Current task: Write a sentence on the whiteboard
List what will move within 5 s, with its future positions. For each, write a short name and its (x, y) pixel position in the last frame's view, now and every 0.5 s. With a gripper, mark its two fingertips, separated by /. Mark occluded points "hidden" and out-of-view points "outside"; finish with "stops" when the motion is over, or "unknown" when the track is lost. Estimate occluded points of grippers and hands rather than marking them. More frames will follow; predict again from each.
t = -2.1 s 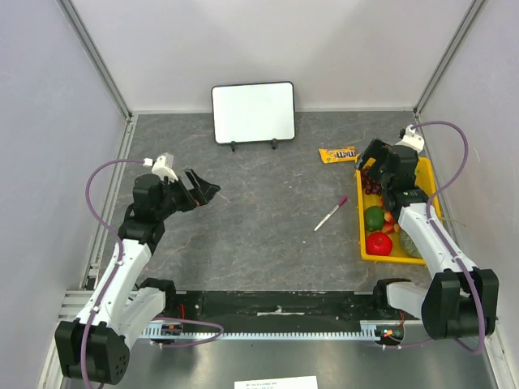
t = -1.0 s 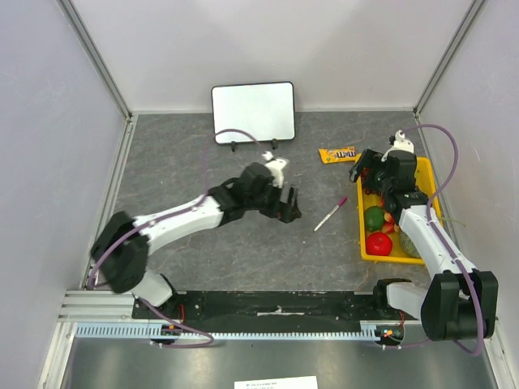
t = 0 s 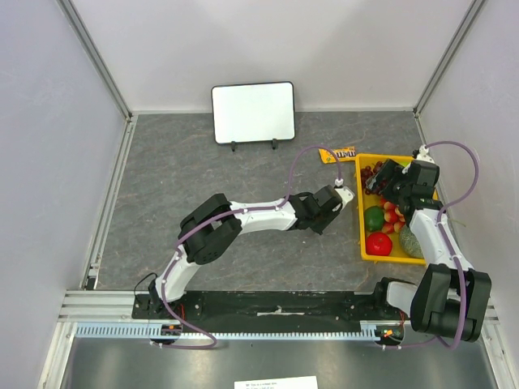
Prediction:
white marker with magenta cap: hidden (326, 211) (290, 155) (270, 159) (269, 170) (269, 176) (269, 178) (268, 182) (268, 183) (268, 183) (272, 186)
robot's left gripper: (321, 223)/(323, 225) (315, 218)/(315, 218) (282, 167)/(282, 167) (256, 172)/(256, 172) (257, 185)/(257, 185) (257, 191)/(257, 191) (256, 193)/(256, 193) (255, 196)/(255, 196) (254, 197)/(254, 197) (254, 197)/(254, 197) (248, 187)/(256, 192)
robot's right gripper: (369, 181)/(391, 195) (364, 179)/(386, 191) (330, 161)/(351, 165) (288, 166)/(299, 162) (272, 172)/(273, 166) (267, 175)/(267, 172) (265, 183)/(266, 181) (265, 182)/(265, 179) (265, 184)/(265, 182) (265, 184)/(265, 184) (269, 185)/(270, 185)

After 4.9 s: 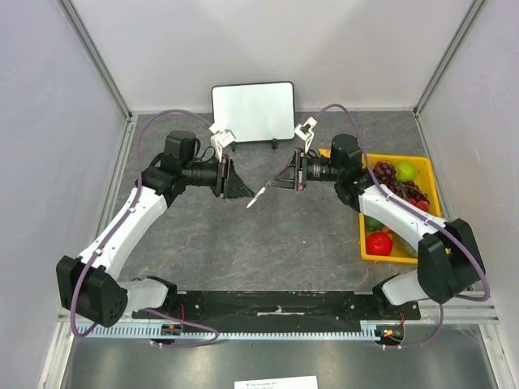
white marker with magenta cap: (268, 185) (280, 188) (291, 199) (297, 202) (301, 202) (303, 201) (305, 200) (304, 198) (304, 196) stops
small black-framed whiteboard: (253, 113) (253, 113) (253, 113) (253, 113) (253, 113) (253, 113) (253, 113) (253, 113) (252, 113) (251, 121) (261, 142)
robot's left gripper: (250, 192)/(254, 194) (248, 185)/(259, 190) (247, 181)/(262, 180) (250, 166)/(269, 163) (242, 159)/(264, 156) (231, 158)/(253, 156) (230, 152)/(244, 150) (229, 149)/(240, 148) (233, 149)/(233, 149) (233, 156)/(233, 156) (240, 177)/(240, 177)
robot's right gripper: (267, 184)/(267, 184) (277, 188)/(279, 187) (289, 201)/(291, 200) (294, 201)/(296, 200) (298, 202)/(300, 201) (301, 200)/(302, 200) (302, 199)/(304, 198) (302, 198)/(304, 198) stops

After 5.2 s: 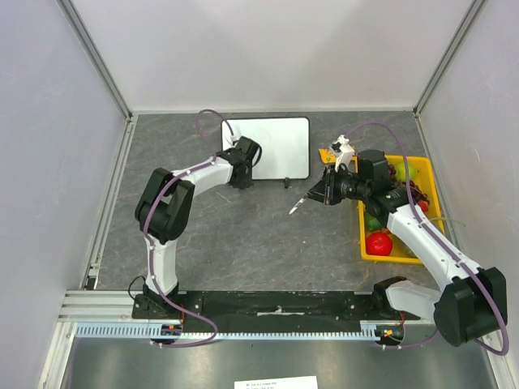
small black-framed whiteboard: (265, 149) (270, 175) (269, 190) (273, 204) (277, 211) (281, 217) stops
robot's left gripper: (244, 187)/(244, 187) (245, 213)/(246, 213) (247, 230)/(248, 230) (248, 246)/(249, 246) (253, 254)/(254, 254) (253, 260)/(262, 261) (249, 259)/(270, 260) (245, 254)/(266, 253) (247, 254)/(264, 252) (252, 257)/(265, 255) (250, 259)/(263, 258)

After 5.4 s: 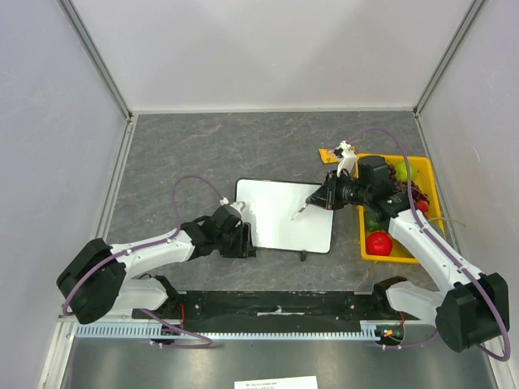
white marker with magenta cap: (311, 201) (311, 201) (311, 201) (312, 200) (312, 200) (314, 200) (314, 201) (313, 200) (313, 194) (328, 200) (333, 206)
small black-framed whiteboard: (284, 216) (284, 215) (284, 219) (286, 226) (287, 230) stops
robot's left gripper: (242, 254)/(254, 254) (250, 250)/(256, 251) (255, 255)/(256, 256) (261, 269)/(262, 269) (254, 277)/(270, 279) (253, 263)/(276, 267) (242, 214)/(265, 216) (219, 200)/(240, 198) (218, 201)/(234, 197) (221, 203)/(235, 203) (222, 209)/(236, 209)
robot's right gripper: (308, 200)/(310, 199) (308, 200)/(310, 199) (308, 200)/(310, 199) (309, 199)/(311, 199) (309, 199)/(311, 199) (311, 199)/(312, 198) (311, 200)/(313, 199) (310, 200)/(312, 199) (309, 192)/(311, 192) (325, 199)/(327, 199) (335, 200)/(338, 199)

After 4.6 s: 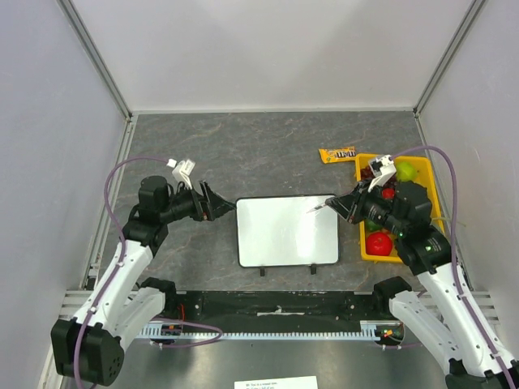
white marker with magenta cap: (332, 202) (333, 207) (325, 207) (313, 205) (296, 204) (280, 206) (278, 203) (279, 201) (279, 200) (277, 200) (275, 199)
robot's left gripper: (221, 204)/(235, 205) (222, 209)/(236, 209) (229, 219)/(240, 220) (232, 217)/(241, 218) (233, 215)/(242, 217) (237, 218)/(243, 221) (242, 225)/(245, 227) (244, 229)/(244, 229) stops
robot's right gripper: (328, 200)/(330, 199) (333, 201)/(336, 200) (320, 203)/(321, 201) (312, 204)/(314, 203) (292, 203)/(294, 202) (273, 206)/(275, 204) (273, 201)/(275, 199) (275, 199)/(277, 197) (275, 199)/(277, 197) (272, 199)/(274, 197) (270, 199)/(272, 197)

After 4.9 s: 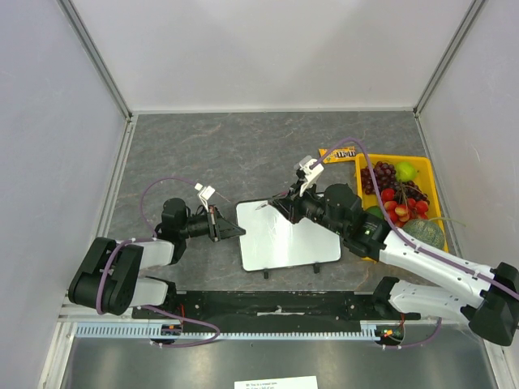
white marker with magenta cap: (276, 199) (273, 198) (270, 196) (269, 197) (269, 199) (271, 198) (274, 201) (271, 200) (272, 198) (272, 203) (274, 211)
robot's right gripper: (270, 199)/(272, 197) (264, 198)/(266, 196) (262, 196)/(265, 194) (262, 198)/(265, 196) (263, 198)/(265, 196) (267, 197)/(270, 195) (269, 200)/(272, 198) (264, 200)/(266, 199) (264, 198)/(267, 197) (265, 204)/(267, 202) (265, 212)/(267, 210)

